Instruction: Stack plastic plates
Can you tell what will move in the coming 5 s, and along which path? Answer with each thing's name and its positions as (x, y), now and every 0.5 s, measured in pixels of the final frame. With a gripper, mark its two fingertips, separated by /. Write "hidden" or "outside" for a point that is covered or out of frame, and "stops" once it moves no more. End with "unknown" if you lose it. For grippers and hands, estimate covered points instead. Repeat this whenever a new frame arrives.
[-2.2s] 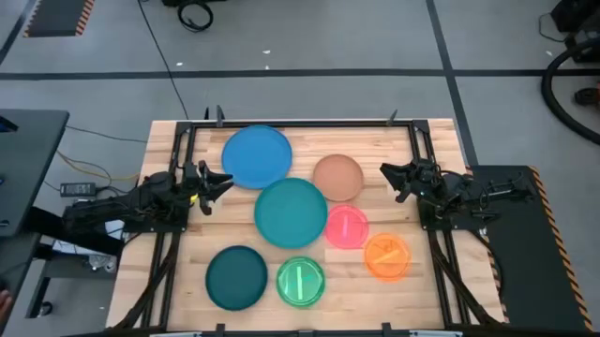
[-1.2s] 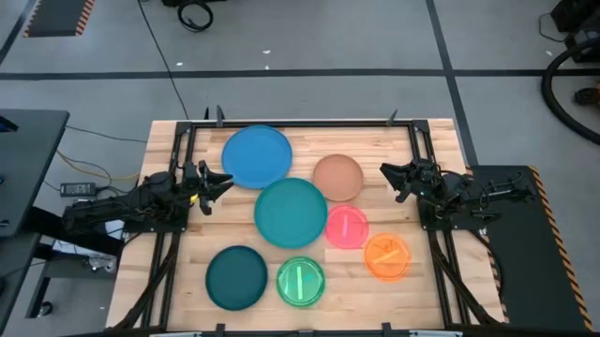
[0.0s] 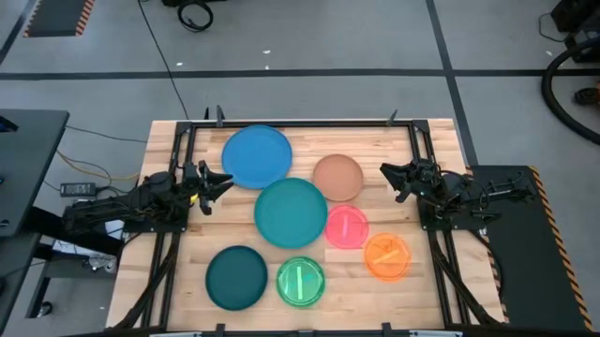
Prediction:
robot's left gripper: (232, 177)/(233, 183) (226, 164)/(227, 169) (219, 154)/(222, 160) (227, 167)/(228, 173) (241, 174)/(242, 182) (246, 183)/(247, 195) (249, 192)/(249, 205) stops
robot's right gripper: (381, 167)/(382, 164) (381, 167)/(382, 163) (385, 161)/(386, 159) (379, 175)/(379, 171) (359, 184)/(361, 179) (334, 195)/(336, 189) (308, 211)/(309, 204) (307, 239)/(304, 224) (317, 247)/(312, 237) (317, 242)/(313, 235) (315, 238)/(314, 237)

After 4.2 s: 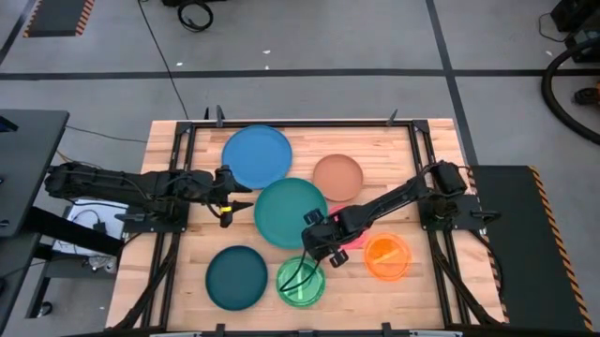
large teal plate: (291, 213) (291, 211) (292, 210) (277, 196) (263, 183) (249, 166) (250, 163) (253, 159) stops
robot's left gripper: (252, 191)/(253, 204) (252, 191)/(253, 204) (251, 191)/(252, 203) (244, 185)/(245, 198) (244, 185)/(246, 196) (244, 181)/(247, 192) (247, 182)/(250, 193) (241, 187)/(246, 197) (241, 188)/(245, 198) (236, 197)/(239, 208) (236, 196)/(239, 208)
robot's right gripper: (319, 247)/(314, 238) (317, 239)/(314, 235) (314, 237)/(313, 236) (303, 231)/(302, 230) (287, 208)/(286, 207) (274, 189)/(274, 188) (272, 185)/(271, 185) (274, 184)/(272, 182) (276, 182)/(272, 175) (278, 219)/(273, 212) (271, 244)/(266, 236)

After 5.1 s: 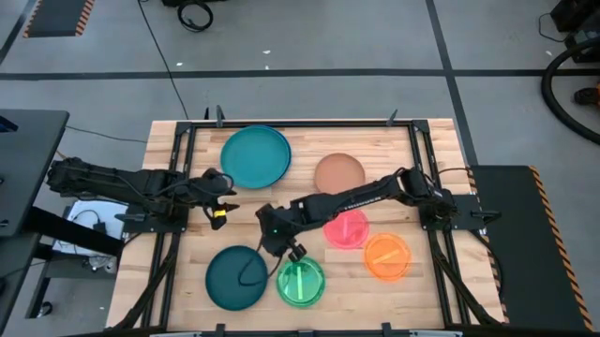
dark teal plate: (236, 278) (236, 278) (236, 278) (236, 278) (242, 277) (254, 279) (256, 250) (257, 212) (256, 172) (256, 150) (256, 155)
robot's left gripper: (237, 194)/(240, 206) (239, 192)/(241, 205) (237, 198)/(241, 209) (235, 203)/(238, 214) (235, 205)/(239, 216) (234, 207)/(238, 218) (234, 212)/(238, 223) (247, 211)/(249, 223) (252, 228)/(255, 241) (254, 233)/(257, 246) (255, 233)/(258, 246)
robot's right gripper: (270, 248)/(265, 241) (263, 264)/(259, 257) (256, 259)/(256, 250) (257, 259)/(258, 249) (260, 255)/(260, 249) (257, 252)/(257, 249) (253, 225)/(253, 224) (258, 178)/(258, 177) (270, 130)/(271, 129) (268, 123)/(269, 122) (272, 135)/(273, 135)

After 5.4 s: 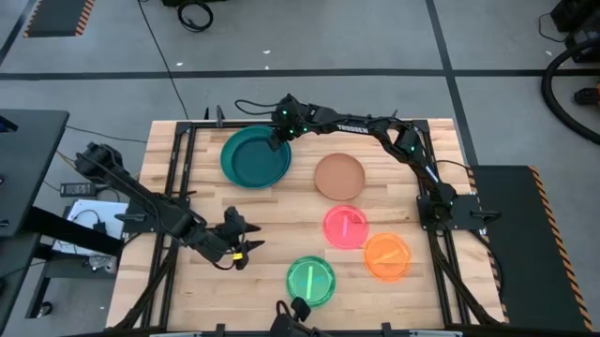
small tan plate: (339, 176) (339, 176) (339, 176) (341, 175) (334, 167) (308, 155) (277, 146) (260, 143) (259, 146) (259, 150) (260, 154)
robot's left gripper: (261, 230)/(265, 242) (261, 228)/(264, 241) (251, 214)/(255, 226) (251, 213)/(253, 226) (254, 221)/(256, 234) (248, 243)/(249, 256) (248, 246)/(249, 259) (249, 247)/(248, 261) (250, 249)/(249, 262) (251, 247)/(250, 261) (243, 236)/(245, 249)
robot's right gripper: (270, 138)/(273, 136) (276, 144)/(278, 141) (300, 176)/(303, 169) (319, 188)/(322, 181) (322, 187)/(323, 186) (307, 175)/(307, 174) (283, 173)/(283, 172) (264, 170)/(263, 169) (270, 172)/(270, 171) (276, 174)/(274, 172) (271, 178)/(270, 170)

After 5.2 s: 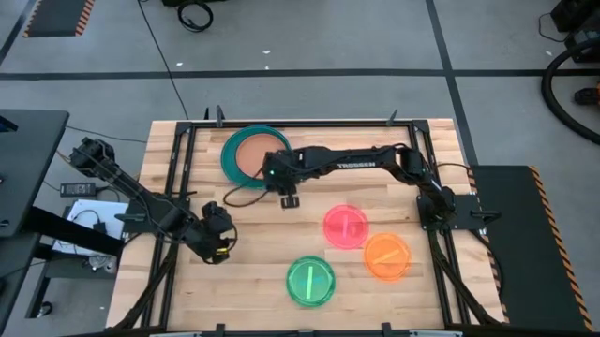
translucent green plate: (310, 281) (310, 281) (310, 281) (310, 281) (310, 281) (310, 279) (310, 274) (309, 272) (309, 269) (303, 266) (302, 267)
robot's left gripper: (234, 227)/(237, 240) (235, 227)/(236, 241) (258, 237)/(255, 251) (271, 248)/(266, 262) (277, 256)/(272, 270) stops
robot's right gripper: (279, 189)/(278, 181) (297, 230)/(296, 222) (313, 251)/(314, 242) (321, 263)/(323, 253) (314, 289)/(313, 280) (317, 277)/(317, 270) (312, 255)/(313, 248) (311, 251)/(312, 242) (310, 250)/(311, 245) (309, 242)/(309, 242) (307, 242)/(307, 241)

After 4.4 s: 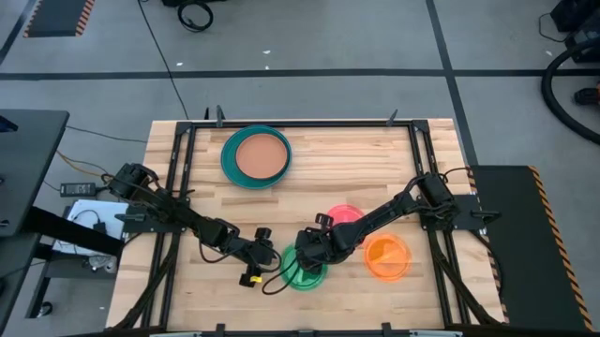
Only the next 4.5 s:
translucent green plate: (304, 266) (302, 266) (304, 272) (303, 266) (305, 262) (307, 260) (306, 258) (305, 256) (301, 253) (293, 251)
robot's left gripper: (276, 259)/(272, 272) (276, 259)/(272, 272) (276, 259)/(273, 272) (276, 258)/(273, 271) (276, 258)/(273, 271) (276, 258)/(273, 271) (276, 258)/(273, 271) (276, 258)/(273, 271) (283, 240)/(284, 253) (285, 230)/(287, 242)
robot's right gripper: (309, 242)/(309, 242) (308, 241)/(308, 241) (310, 247)/(310, 247) (311, 242)/(311, 241) (311, 241)/(312, 241) (314, 240)/(314, 239) (315, 232)/(315, 232) (316, 231)/(316, 231) (309, 231)/(309, 231) (306, 234)/(308, 231)

